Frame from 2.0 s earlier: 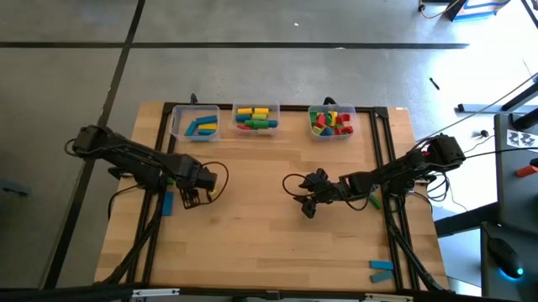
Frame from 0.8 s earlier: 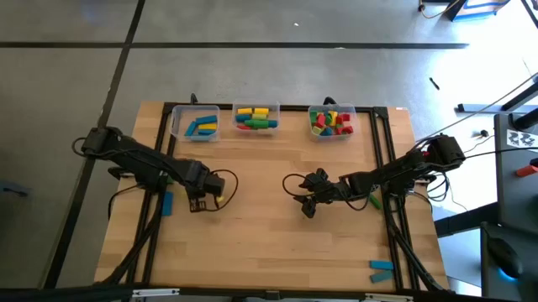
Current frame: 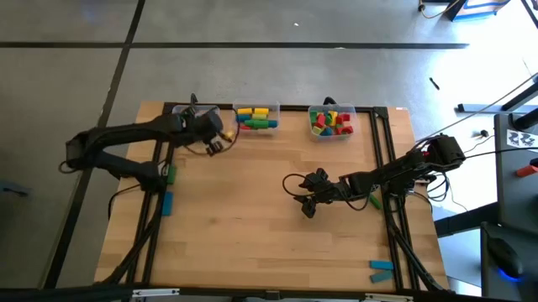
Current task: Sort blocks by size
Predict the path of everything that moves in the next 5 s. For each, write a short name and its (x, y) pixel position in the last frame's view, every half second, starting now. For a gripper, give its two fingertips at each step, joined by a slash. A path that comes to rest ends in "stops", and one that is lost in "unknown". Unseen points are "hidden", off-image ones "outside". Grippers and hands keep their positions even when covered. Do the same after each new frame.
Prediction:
light blue rectangular block: (167, 203) (167, 203) (167, 203) (167, 203) (167, 203) (167, 203) (167, 203) (167, 203) (167, 203) (168, 204) (188, 211)
robot's left gripper: (211, 127)/(213, 129) (205, 118)/(207, 120) (202, 119)/(207, 123) (210, 121)/(215, 129) (219, 152)/(221, 162) (220, 178)/(220, 189) (211, 186)/(211, 196) (195, 191)/(194, 201) (179, 194)/(178, 201) (164, 198)/(164, 199) (181, 208)/(181, 208)

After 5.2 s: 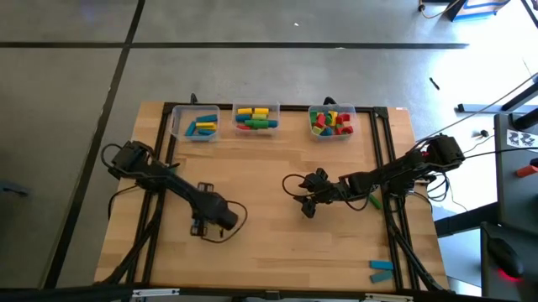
light blue rectangular block: (200, 216) (204, 217) (208, 219) (208, 219) (208, 219) (208, 219) (208, 222) stops
robot's left gripper: (197, 209)/(197, 209) (185, 184)/(185, 185) (173, 179)/(173, 179) (171, 176)/(171, 176) (171, 179)/(171, 179) (196, 192)/(196, 192) (214, 197)/(214, 197) (223, 195)/(219, 203) (217, 196)/(210, 205) (218, 199)/(213, 205) (219, 192)/(217, 198)

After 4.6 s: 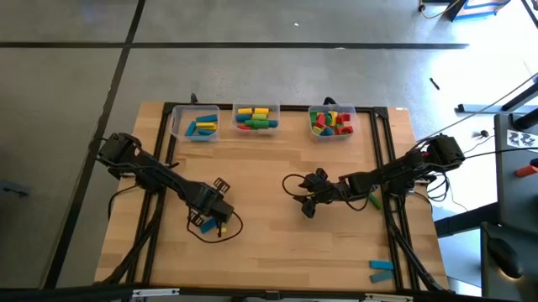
robot's left gripper: (218, 199)/(214, 204) (221, 186)/(219, 192) (214, 141)/(216, 147) (203, 122)/(208, 126) (202, 124)/(207, 127) (201, 123)/(209, 129) (221, 159)/(224, 168) (215, 202)/(215, 212) (211, 214)/(213, 223) (215, 217)/(216, 227) (215, 222)/(215, 233)

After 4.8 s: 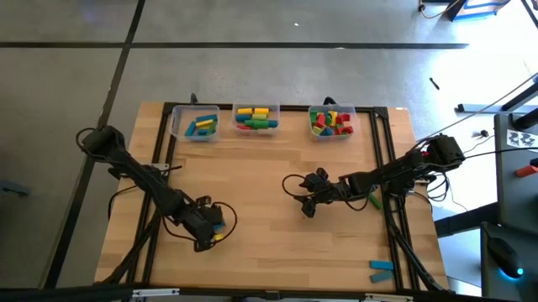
light blue rectangular block: (213, 226) (213, 225) (213, 225) (213, 225) (213, 225) (213, 225) (213, 225) (213, 224) (213, 221) (217, 212) (220, 179)
robot's left gripper: (218, 223)/(218, 234) (215, 221)/(215, 231) (220, 209)/(221, 219) (220, 213)/(221, 224) (222, 212)/(222, 226) (216, 222)/(214, 238) (215, 222)/(216, 237) (212, 216)/(214, 230) (212, 216)/(213, 224) (216, 212)/(217, 219) (219, 176)/(222, 183)

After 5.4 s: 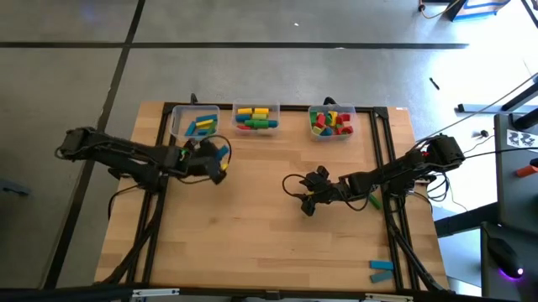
light blue rectangular block: (219, 155) (193, 124) hidden (182, 126) stops
robot's left gripper: (216, 155)/(221, 160) (207, 134)/(213, 138) (192, 121)/(198, 124) (196, 122)/(206, 128) (219, 145)/(226, 155) (235, 177)/(239, 189) (239, 187)/(242, 199) (240, 187)/(243, 199) (241, 188)/(244, 200) (246, 195)/(248, 208) (257, 201)/(258, 214)
robot's right gripper: (294, 194)/(300, 183) (294, 194)/(300, 183) (294, 193)/(300, 182) (295, 197)/(299, 186) (322, 191)/(326, 179) (340, 191)/(344, 179) (358, 194)/(358, 181) (358, 191)/(358, 186) (322, 188)/(323, 184) (283, 199)/(284, 194) (263, 207)/(263, 202)

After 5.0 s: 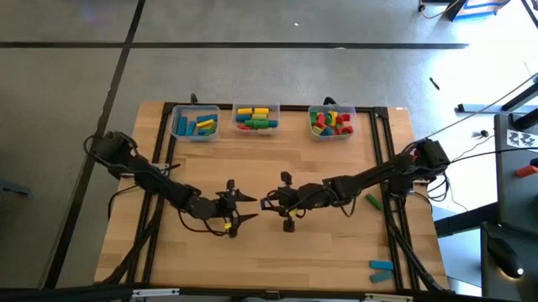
dark blue block: (263, 204) (257, 206) (257, 206) (238, 178) (206, 131) hidden hidden hidden hidden hidden (198, 133)
robot's left gripper: (257, 201)/(258, 214) (263, 202)/(264, 215) (264, 204)/(265, 210) (244, 180)/(245, 185) (213, 137)/(217, 140) (197, 123)/(201, 125) (192, 124)/(201, 128) (217, 125)/(225, 131) (238, 137)/(243, 146) (241, 144)/(246, 153) (241, 144)/(246, 153)
robot's right gripper: (263, 207)/(263, 202) (256, 209)/(256, 204) (257, 212)/(257, 203) (276, 221)/(275, 207) (281, 218)/(283, 205) (283, 217)/(285, 204) (284, 218)/(286, 205) (297, 223)/(299, 210) (340, 204)/(347, 193) (356, 199)/(365, 189) (362, 199)/(372, 191)

